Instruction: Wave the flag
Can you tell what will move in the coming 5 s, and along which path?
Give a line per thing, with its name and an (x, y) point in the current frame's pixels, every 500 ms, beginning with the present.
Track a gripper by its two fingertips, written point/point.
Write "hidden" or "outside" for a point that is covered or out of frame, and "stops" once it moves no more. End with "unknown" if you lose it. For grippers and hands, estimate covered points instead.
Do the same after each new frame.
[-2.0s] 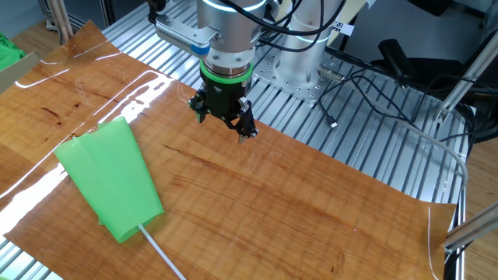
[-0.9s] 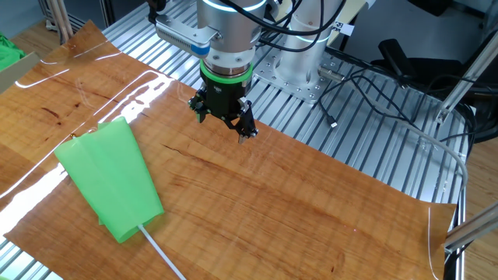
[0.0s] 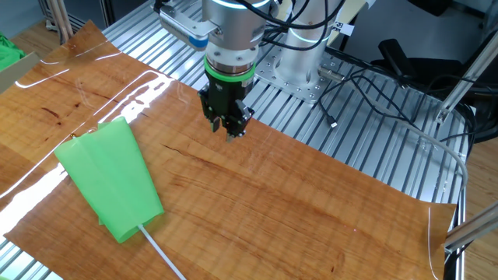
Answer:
gripper: (233, 141)/(213, 127) (223, 139)/(223, 139) (224, 153)/(224, 153) (219, 172)/(219, 172) (207, 189)/(207, 189) (193, 198)/(193, 198) (186, 201)/(186, 201) (186, 201)/(186, 201) (184, 203)/(187, 199) (181, 207)/(192, 193) (169, 225)/(193, 200)

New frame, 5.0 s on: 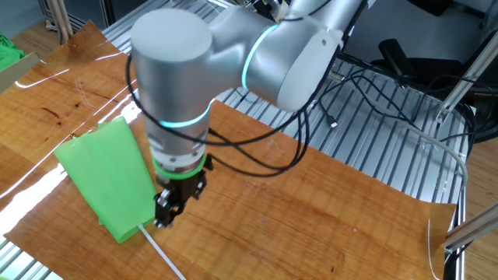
gripper: (166, 228)/(191, 203) (158, 246)/(180, 225) (155, 254)/(175, 234) (149, 262)/(169, 242) (150, 261)/(170, 241) (149, 261)/(169, 241) (153, 259)/(165, 245) (153, 259)/(165, 246) (153, 259)/(166, 244) (152, 260)/(167, 243) (149, 264)/(168, 243)

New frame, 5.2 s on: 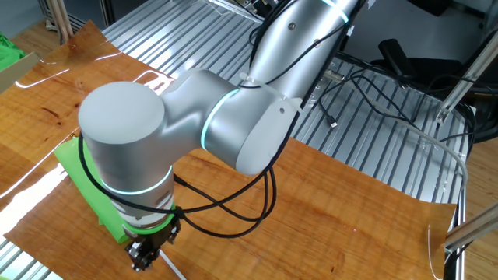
green flag with white stick: (114, 184) (114, 184) (114, 184) (114, 184) (109, 190) (107, 192) (97, 194) (88, 197) (82, 205) (86, 210) (96, 216)
gripper: (150, 264)/(168, 243) (151, 262)/(170, 242) (155, 259)/(167, 244) (158, 256)/(165, 248) (161, 252)/(163, 251) (164, 244)/(165, 243) (172, 227)/(173, 225) (180, 209)/(181, 207) (190, 185)/(189, 183) (195, 156)/(194, 155) (200, 139)/(198, 138)

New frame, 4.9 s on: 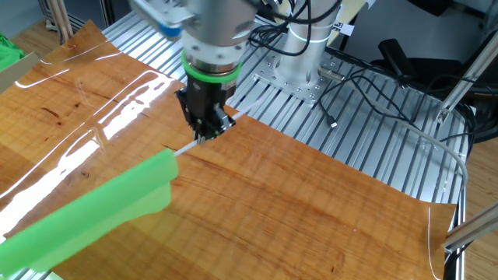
green flag with white stick: (89, 213) (122, 228) (141, 240) (129, 237) (108, 233) (119, 234) (115, 234) (106, 233) (97, 215) (92, 180) (94, 158)
gripper: (200, 140)/(198, 139) (204, 141)/(202, 140) (213, 166)/(212, 165) (210, 163)/(208, 162) (198, 163)/(196, 161) (197, 162)/(195, 161) (197, 162)/(196, 161) (197, 162)/(196, 160) (196, 129)/(195, 127) (203, 79)/(202, 78) (202, 45)/(200, 44)

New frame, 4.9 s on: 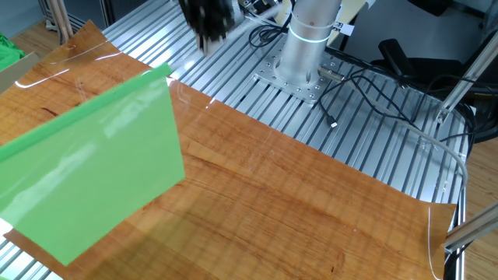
green flag with white stick: (95, 159) (92, 156) (90, 161) (91, 168) (86, 167) (98, 172) (127, 181) (138, 198) (127, 198) (108, 173) (103, 157)
gripper: (202, 45)/(200, 44) (190, 38)/(188, 37) (188, 40)/(186, 39) (197, 45)/(195, 44) (201, 47)/(199, 46) (200, 46)/(198, 45) (199, 46)/(196, 45) (199, 45)/(197, 44) (200, 46)/(197, 44) (201, 46)/(200, 45) (203, 50)/(202, 48)

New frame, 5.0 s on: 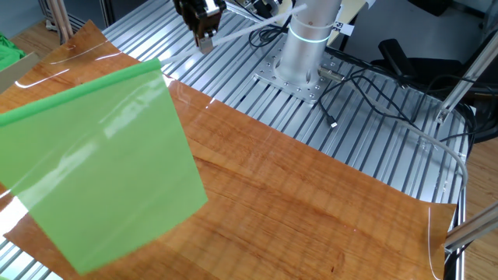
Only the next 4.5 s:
green flag with white stick: (103, 157) (101, 142) (99, 141) (113, 166) (127, 191) (137, 203) (147, 215) (168, 234) (212, 263) (212, 262)
gripper: (203, 49)/(201, 47) (203, 50)/(202, 49) (203, 50)/(201, 49) (201, 50)/(199, 49) (201, 53)/(199, 52) (202, 61)/(200, 60) (198, 78)/(196, 77) (203, 112)/(201, 110) (213, 153)/(205, 148) (212, 163)/(207, 159)

